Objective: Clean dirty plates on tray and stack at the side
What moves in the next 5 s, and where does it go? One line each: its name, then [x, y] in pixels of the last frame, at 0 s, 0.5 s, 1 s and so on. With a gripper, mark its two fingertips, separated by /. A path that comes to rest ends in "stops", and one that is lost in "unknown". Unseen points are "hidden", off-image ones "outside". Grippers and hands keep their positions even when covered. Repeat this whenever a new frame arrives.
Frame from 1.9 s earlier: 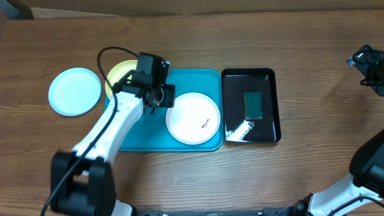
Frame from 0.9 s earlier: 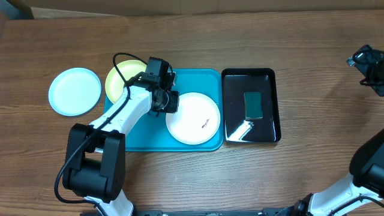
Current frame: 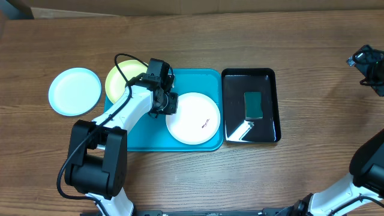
white plate: [193, 118] [191, 119] [188, 121] [186, 117] [185, 112] stops
robot's left gripper: [167, 107]/[172, 108] [168, 113]/[168, 113] [159, 125]/[164, 124] [161, 118]/[161, 118] [157, 118]/[159, 118] [153, 119]/[159, 117] [154, 118]/[161, 116] [157, 117]/[163, 115] stops
robot's right gripper: [353, 61]/[375, 83] [352, 61]/[375, 83] [352, 61]/[374, 83] [353, 61]/[375, 83] [352, 61]/[374, 83] [352, 62]/[374, 83] [348, 54]/[369, 75] [315, 54]/[339, 67] [257, 96]/[278, 95] [246, 103]/[266, 101] [245, 110]/[264, 108]

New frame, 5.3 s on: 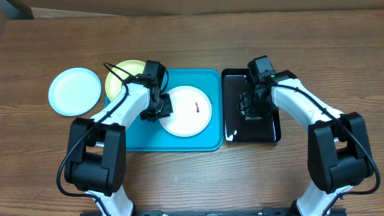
robot's right gripper: [244, 109]/[263, 107] [251, 110]/[256, 110] [255, 109]/[255, 109] [256, 108]/[256, 108] [250, 106]/[250, 106] [254, 109]/[254, 109] [253, 99]/[253, 99] [248, 106]/[249, 106] [243, 100]/[243, 100] [199, 104]/[199, 104] [204, 104]/[204, 104]

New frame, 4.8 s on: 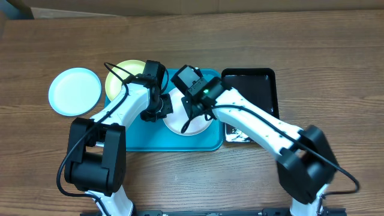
green sponge: hidden hidden hidden hidden hidden [185, 117] [225, 92] [249, 101] [255, 104] stops
robot's right gripper: [200, 104]/[200, 104] [206, 106]/[206, 106] [210, 105]/[210, 105] [207, 107]/[207, 107] [198, 114]/[198, 114] [185, 124]/[185, 124] [229, 91]/[229, 91] [254, 104]/[255, 104] [247, 93]/[270, 93] [285, 76]/[313, 86] [295, 76]/[323, 88]

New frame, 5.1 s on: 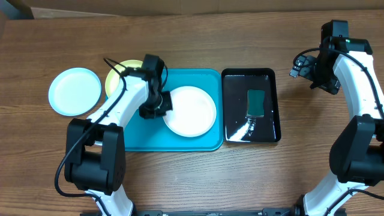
white plate: [190, 112] [184, 90] [196, 76] [220, 78] [239, 84] [249, 88] [254, 89] [246, 84] [222, 69] [131, 59] [66, 78]
robot's left gripper: [163, 114]/[163, 114] [155, 88]/[155, 88] [172, 75]/[172, 75] [193, 74]/[194, 74] [214, 75]/[214, 75] [230, 79]/[230, 79] [239, 81]/[239, 81] [237, 82]/[237, 82] [197, 70]/[197, 70] [98, 72]/[98, 72] [36, 102]/[36, 102]
robot's right gripper: [295, 76]/[323, 88] [295, 76]/[323, 88] [295, 76]/[323, 88] [296, 68]/[323, 80] [324, 63]/[349, 80] stops

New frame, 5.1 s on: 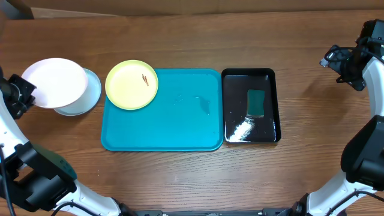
white plate: [55, 83] [62, 86] [69, 89] [74, 91] stops
yellow plate: [131, 85] [131, 85] [131, 85] [131, 85] [131, 85] [131, 85] [131, 85] [131, 85] [132, 84] [140, 91] [155, 102]
robot's left gripper: [33, 103]/[33, 102] [44, 111]/[44, 111] [44, 116]/[54, 100] [75, 88]/[88, 77] [91, 76]/[106, 70] [99, 83]/[108, 79] [103, 88]/[111, 85] [105, 85]/[114, 81] [105, 86]/[114, 83] [112, 90]/[112, 90] [137, 111]/[137, 111]

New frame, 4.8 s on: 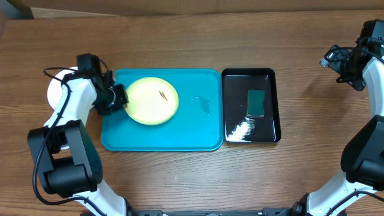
yellow plate: [152, 101] [161, 104] [168, 107] stops
robot's left gripper: [128, 107]/[128, 107] [138, 110]/[143, 109] [138, 118]/[145, 116] [142, 120]/[144, 119] [142, 120]/[143, 120] [140, 122]/[145, 120] [140, 122]/[145, 120] [139, 121]/[144, 118] stops

